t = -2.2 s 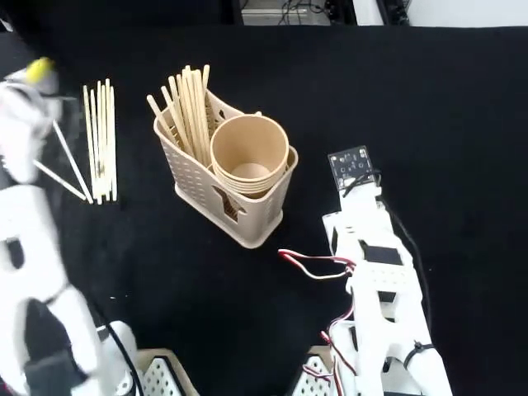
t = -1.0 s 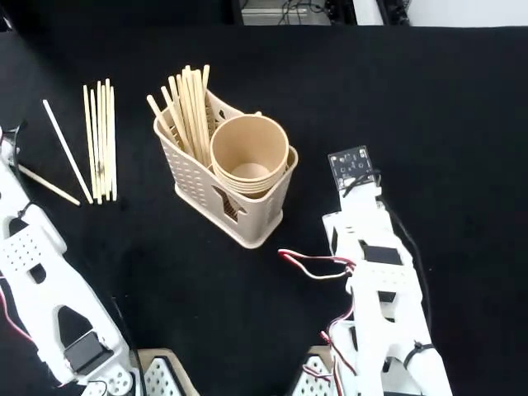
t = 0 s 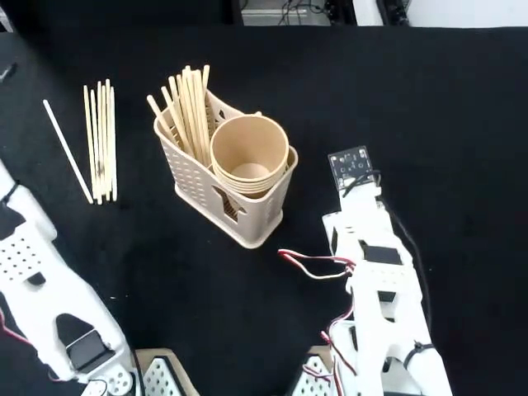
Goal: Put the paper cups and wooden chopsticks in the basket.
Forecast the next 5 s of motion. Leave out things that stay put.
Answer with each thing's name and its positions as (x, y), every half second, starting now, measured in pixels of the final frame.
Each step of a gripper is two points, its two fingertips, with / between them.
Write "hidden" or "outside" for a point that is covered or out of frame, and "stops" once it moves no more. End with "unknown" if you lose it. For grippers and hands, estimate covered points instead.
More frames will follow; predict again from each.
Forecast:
wooden chopstick: hidden hidden (56, 150) (85, 112) (114, 74) (140, 52) (158, 59) (167, 84) (198, 107) (236, 128) (243, 133)
left gripper: (0, 153)/(0, 157) (53, 112)/(46, 116) (63, 114)/(46, 118) (84, 74)/(70, 78) (105, 35)/(93, 38) (129, 14)/(118, 17) (155, 25)/(142, 30) (179, 50)/(154, 62) (130, 71)/(104, 88) (62, 91)/(38, 113) (53, 111)/(34, 128)

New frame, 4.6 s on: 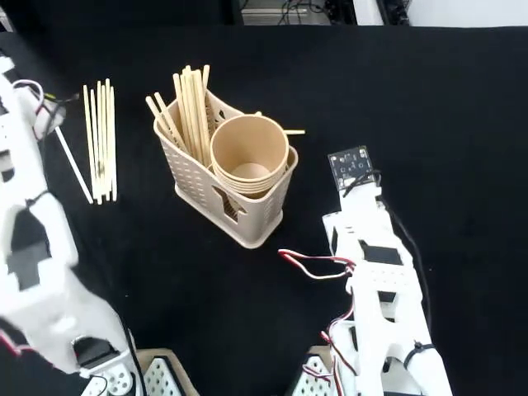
wooden chopstick: (68, 152) (67, 153) (64, 161) (62, 172) (62, 172) (63, 175) (66, 195) (64, 219) (66, 238) (68, 242) (64, 234)
left gripper: (49, 95)/(25, 118) (54, 114)/(37, 130) (53, 133)/(42, 142) (43, 139)/(33, 148) (39, 128)/(22, 146) (37, 137)/(24, 150) (35, 159)/(27, 165) (39, 180)/(29, 188) (55, 198)/(27, 208) (55, 201)/(27, 209) (40, 196)/(30, 200)

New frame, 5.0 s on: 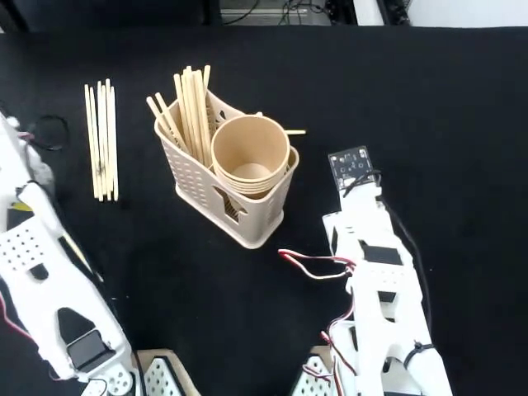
wooden chopstick: (64, 234) (62, 181) (106, 76) (137, 106) (168, 136) (174, 142) stops
wooden chopstick: (92, 141) (92, 141) (92, 141) hidden hidden (92, 141) (92, 141) (93, 143) hidden (58, 137) (57, 124)
wooden chopstick: (97, 144) (97, 144) (97, 144) hidden hidden (97, 144) (97, 144) (97, 145) hidden (67, 160) (67, 160)
wooden chopstick: (101, 138) (101, 138) (101, 138) hidden hidden (101, 138) (101, 138) (99, 140) hidden (78, 163) (78, 163)
wooden chopstick: (106, 143) (106, 143) (106, 143) hidden hidden (106, 143) (105, 143) (97, 145) (84, 153) stops
wooden chopstick: (109, 135) (109, 135) (109, 135) (109, 135) (109, 135) (109, 135) (108, 136) (100, 142) (89, 149) stops
left gripper: (40, 196)/(30, 200) (38, 132)/(29, 136) (94, 45)/(81, 51) (117, 57)/(92, 64) (140, 68)/(103, 76) (97, 71)/(67, 82) (102, 98)/(79, 110) (94, 124)/(82, 127) (75, 123)/(66, 126) (51, 89)/(40, 94) (62, 79)/(44, 85)

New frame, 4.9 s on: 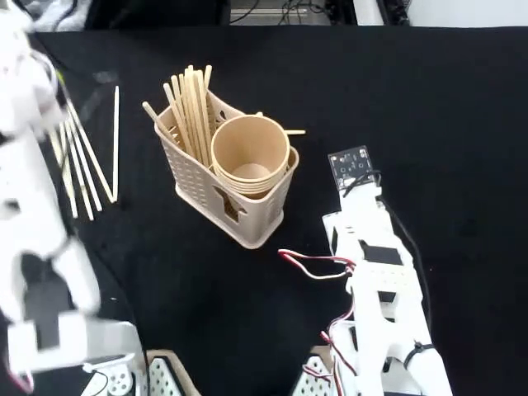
wooden chopstick: (174, 142) (174, 142) (174, 142) hidden hidden hidden (182, 148) stops
wooden chopstick: (52, 130) (77, 100) (123, 77) (157, 70) (144, 73) (154, 68) (175, 105) (186, 127) stops
wooden chopstick: (78, 163) (78, 163) (78, 163) (78, 163) hidden hidden (78, 163) hidden (78, 163) (78, 163) (66, 163)
left gripper: (54, 76)/(36, 82) (92, 89)/(75, 94) (141, 90)/(126, 92) (170, 79)/(157, 80) (155, 74)/(143, 77) (163, 64)/(151, 66) (183, 71)/(156, 77) (157, 53)/(111, 72) (50, 69)/(18, 82) (54, 113)/(33, 129) (63, 126)/(50, 134)

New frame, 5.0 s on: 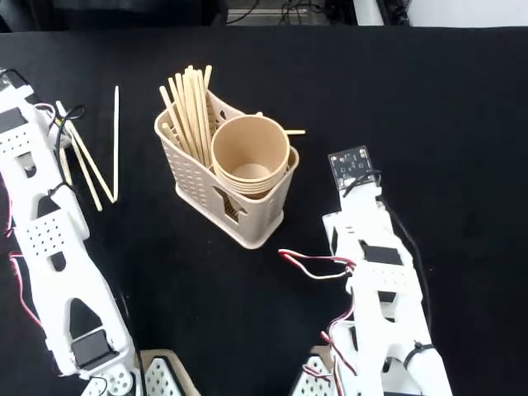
wooden chopstick: (63, 160) hidden hidden hidden (148, 257) stops
wooden chopstick: (66, 163) hidden hidden hidden (74, 91) (100, 81) (131, 69) (161, 64) (181, 85) (201, 105) (214, 118)
wooden chopstick: (86, 153) (80, 155) (76, 158) (76, 158) (76, 158) hidden hidden hidden hidden hidden (73, 159)
left gripper: (63, 126)/(50, 134) (50, 123)/(39, 130) (41, 115)/(32, 120) (50, 83)/(40, 88) (59, 52)/(47, 56) (90, 43)/(78, 47) (126, 41)/(114, 43) (148, 43)/(135, 45) (115, 62)/(96, 71) (83, 82)/(58, 96) (59, 100)/(33, 116)

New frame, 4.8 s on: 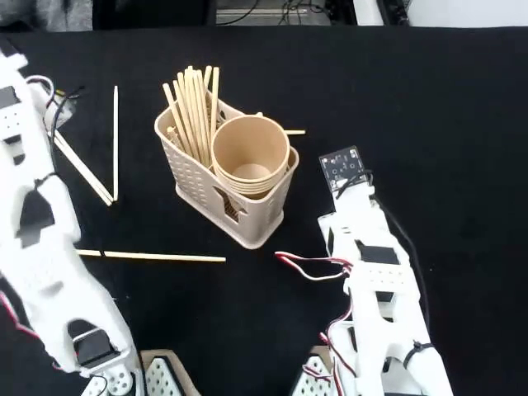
wooden chopstick: (73, 161) (67, 164) (61, 167) (63, 159) (71, 148) (83, 134) (97, 99) (125, 68) (151, 67) (151, 68) (162, 66)
wooden chopstick: (76, 158) (70, 161) (63, 165) (66, 158) (74, 146) (87, 131) (102, 96) (131, 65) (156, 65) (156, 66) (167, 64)
stack of paper cups: (250, 155) (250, 155) (250, 155) (250, 155) (250, 155) (250, 155) (250, 155) (250, 155) (250, 156) (246, 160) (243, 164)
left gripper: (64, 93)/(35, 111) (52, 110)/(32, 123) (40, 128)/(29, 135) (44, 118)/(33, 124) (57, 106)/(45, 111) (80, 97)/(66, 101) (94, 62)/(78, 66) (118, 32)/(102, 36) (147, 37)/(132, 41) (148, 40)/(134, 44) (160, 31)/(147, 34)

